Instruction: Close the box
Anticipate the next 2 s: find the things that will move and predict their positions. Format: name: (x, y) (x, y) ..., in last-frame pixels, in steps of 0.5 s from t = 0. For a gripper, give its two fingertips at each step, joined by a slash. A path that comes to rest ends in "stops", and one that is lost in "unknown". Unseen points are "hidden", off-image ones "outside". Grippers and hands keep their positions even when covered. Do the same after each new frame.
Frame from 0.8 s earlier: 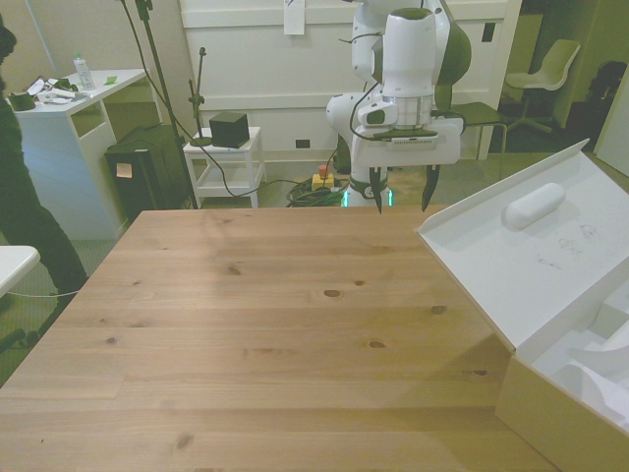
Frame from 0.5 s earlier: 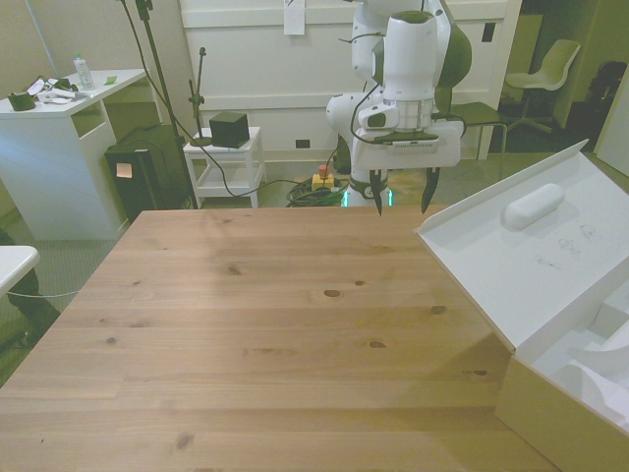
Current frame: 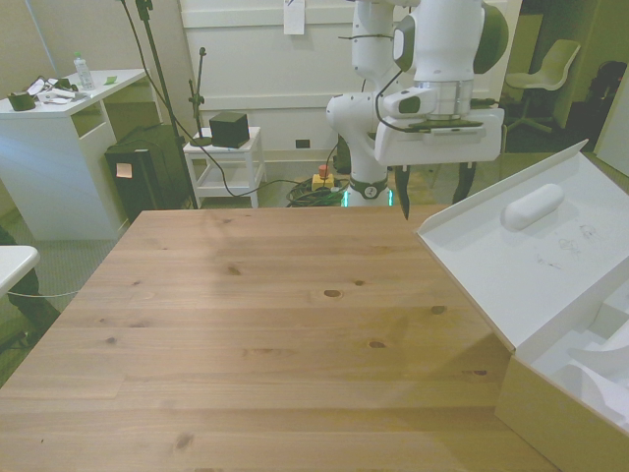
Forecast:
cardboard box with hinged lid: (548, 297) (562, 309) (572, 330) (573, 376) (573, 376)
robot gripper: (406, 218)/(454, 215) (471, 225)/(527, 222) (531, 237)/(590, 234) (543, 248)/(599, 245) (485, 196)/(543, 198)

